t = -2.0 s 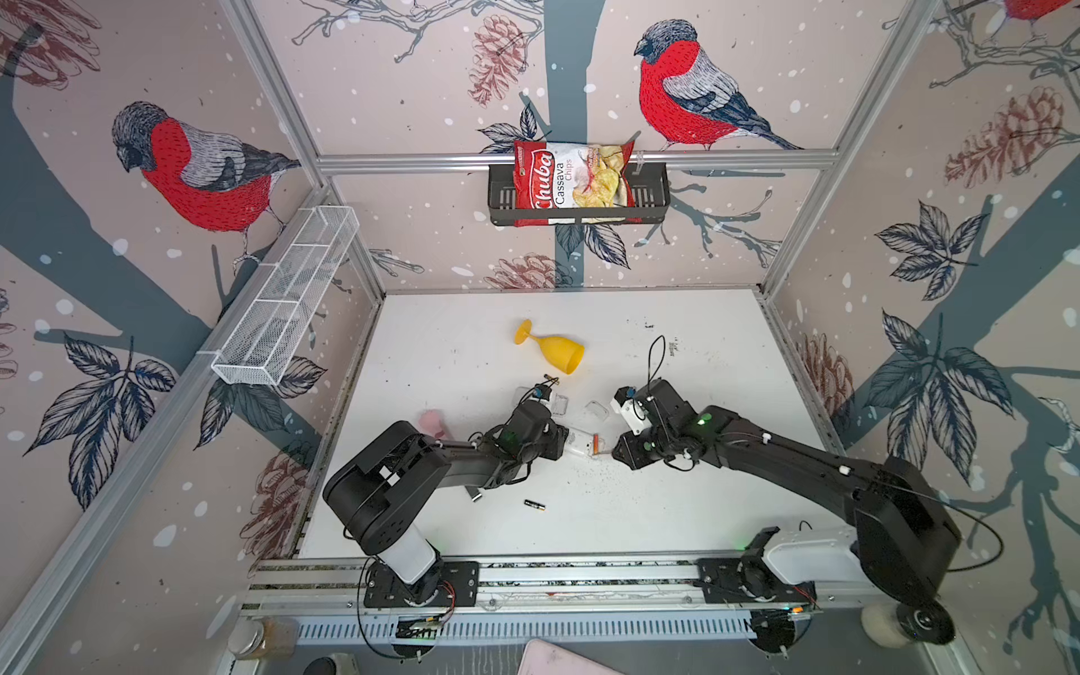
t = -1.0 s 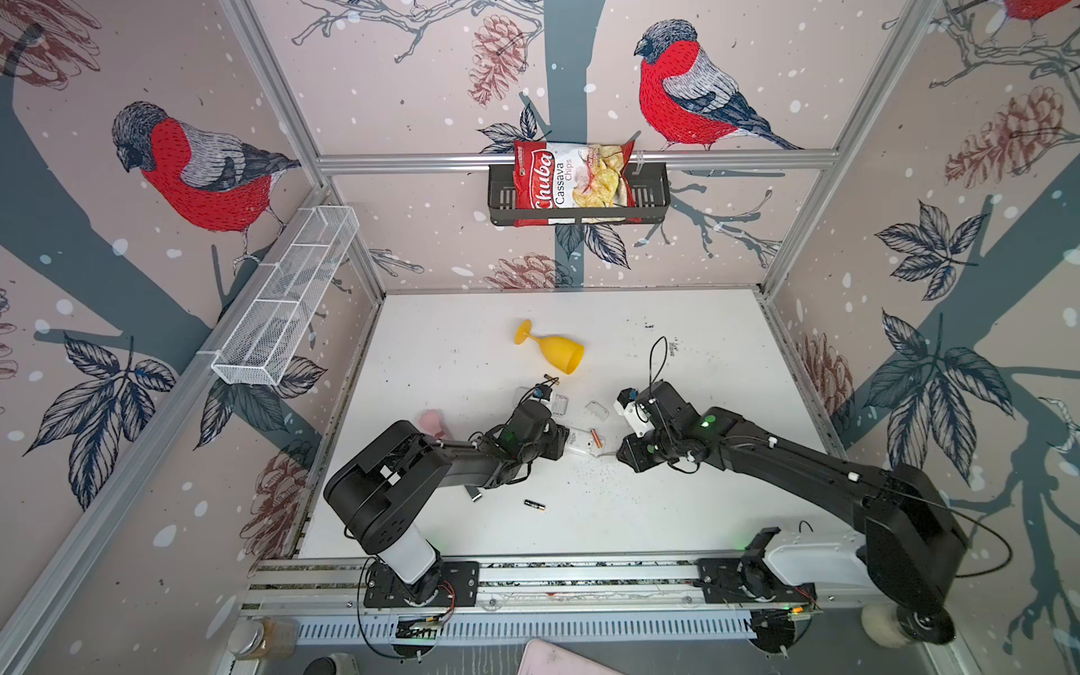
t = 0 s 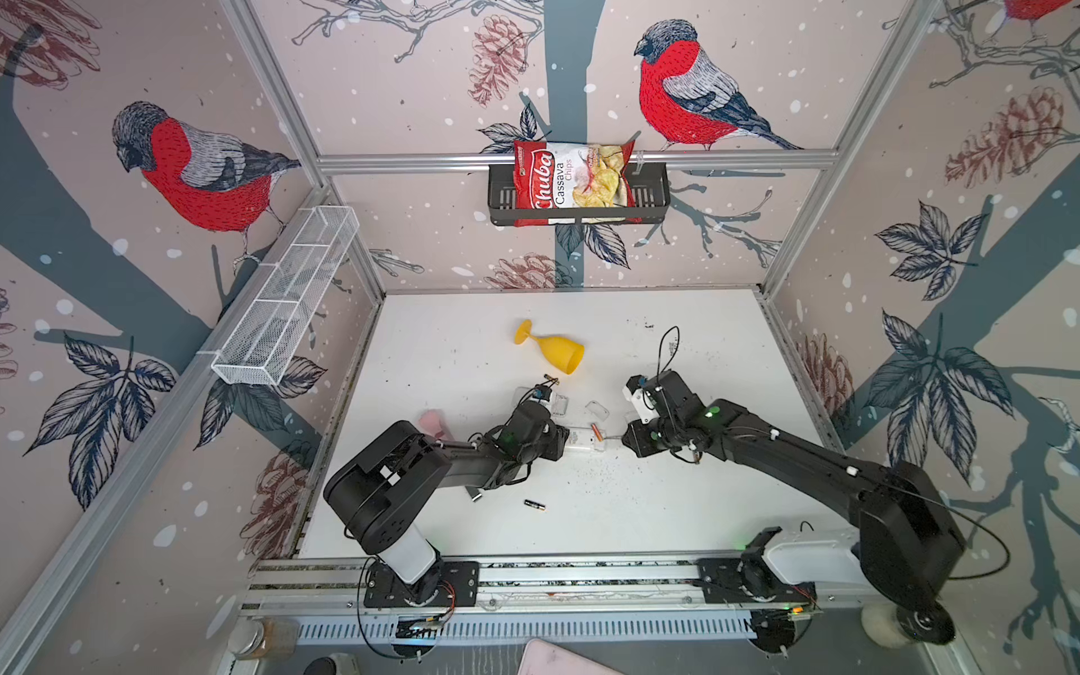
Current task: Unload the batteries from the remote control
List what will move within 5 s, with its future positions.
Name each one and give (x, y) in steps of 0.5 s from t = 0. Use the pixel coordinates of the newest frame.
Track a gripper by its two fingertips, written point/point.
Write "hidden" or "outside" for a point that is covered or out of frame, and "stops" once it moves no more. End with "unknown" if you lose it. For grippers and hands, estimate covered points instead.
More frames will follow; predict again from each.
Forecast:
orange battery: (596, 434) (597, 439) (597, 439) (599, 440) (599, 440) (597, 431) (595, 421) (596, 414) stops
orange-handled screwdriver: (628, 439) (629, 437) (628, 445) (629, 449) (628, 449) (627, 443) (626, 437) (633, 418) (646, 396) (664, 394) (661, 399)
robot's left gripper: (550, 429)/(569, 434) (550, 429)/(569, 433) (551, 429)/(569, 433) (551, 428)/(569, 432) (551, 428)/(569, 432) (551, 429)/(569, 433) (551, 429)/(569, 433) (551, 429)/(569, 433) (540, 425)/(574, 432) (513, 416)/(552, 420) (494, 417)/(535, 417)
robot's right gripper: (623, 441)/(630, 439) (623, 439)/(630, 437) (621, 448)/(628, 445) (623, 452)/(630, 449) (622, 452)/(628, 450) (620, 449)/(627, 447) (620, 438)/(627, 436) (620, 434)/(627, 432) (644, 392)/(651, 392) (664, 394)/(672, 396) (655, 393)/(662, 395)

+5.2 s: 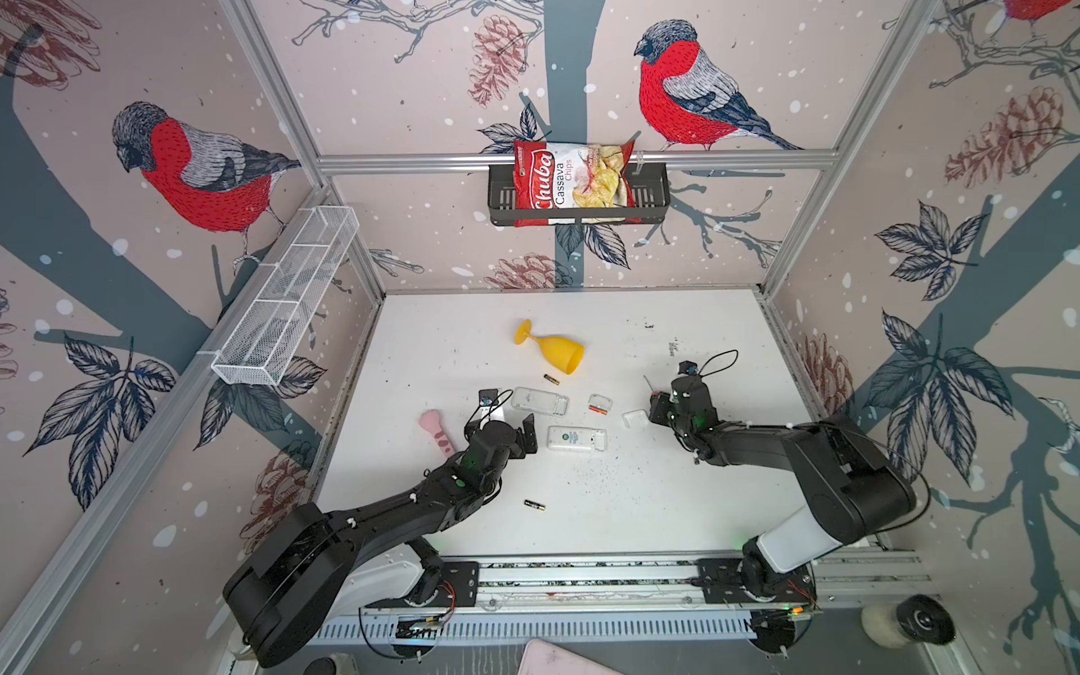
robot's left gripper: (491, 418)/(531, 416) (487, 411)/(528, 407) (474, 371)/(514, 360) (440, 368)/(480, 354) (408, 381)/(451, 368) (418, 387)/(459, 381) (408, 389)/(450, 380) (408, 378)/(451, 371) stops
robot's right gripper: (651, 398)/(662, 401) (649, 397)/(663, 401) (664, 361)/(696, 371) (722, 373)/(763, 392) (732, 376)/(778, 392) (741, 376)/(788, 393) (753, 375)/(798, 395) (722, 382)/(769, 394) (726, 382)/(772, 395) (720, 372)/(763, 383) (721, 373)/(764, 384)

